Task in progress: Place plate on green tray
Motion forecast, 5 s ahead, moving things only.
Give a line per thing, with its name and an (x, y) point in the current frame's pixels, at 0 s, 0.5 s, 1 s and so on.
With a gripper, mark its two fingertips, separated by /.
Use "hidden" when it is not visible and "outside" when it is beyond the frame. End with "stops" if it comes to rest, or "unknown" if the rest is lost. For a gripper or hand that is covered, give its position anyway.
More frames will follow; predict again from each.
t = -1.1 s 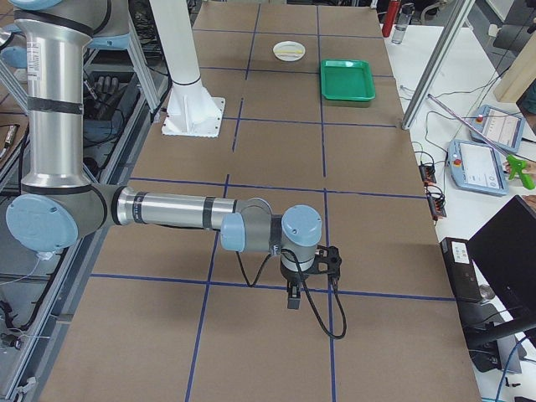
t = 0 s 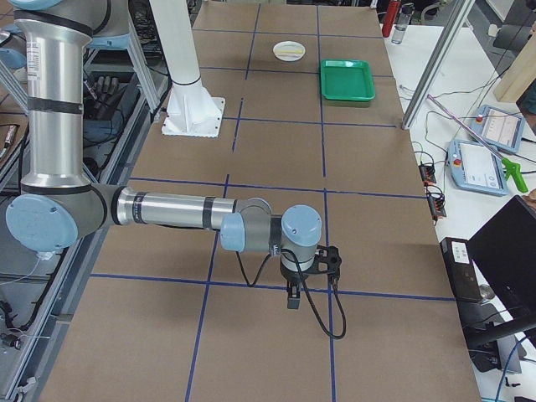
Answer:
white plate with yellow utensils: (289, 51) (289, 51) (289, 51) (289, 51) (289, 51) (293, 51) (312, 53) (332, 55) (346, 62) (349, 72) (348, 78)
right gripper (far arm): outside outside outside (289, 42)/(289, 40) (288, 44)/(288, 42) (291, 45)/(291, 43) (307, 46)/(307, 44) (324, 47)/(324, 45) (336, 53)/(336, 51) (340, 63)/(339, 61) (333, 59)/(333, 57)

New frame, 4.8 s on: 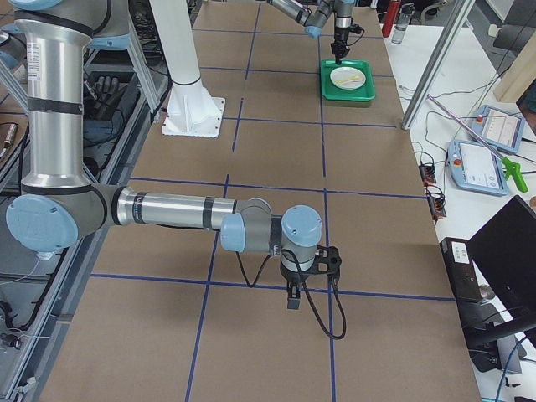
right gripper (far arm): (338, 64)/(338, 62) (326, 52)/(326, 49) (314, 39)/(314, 37) (302, 26)/(302, 24) (292, 13)/(292, 11) outside outside outside outside outside outside

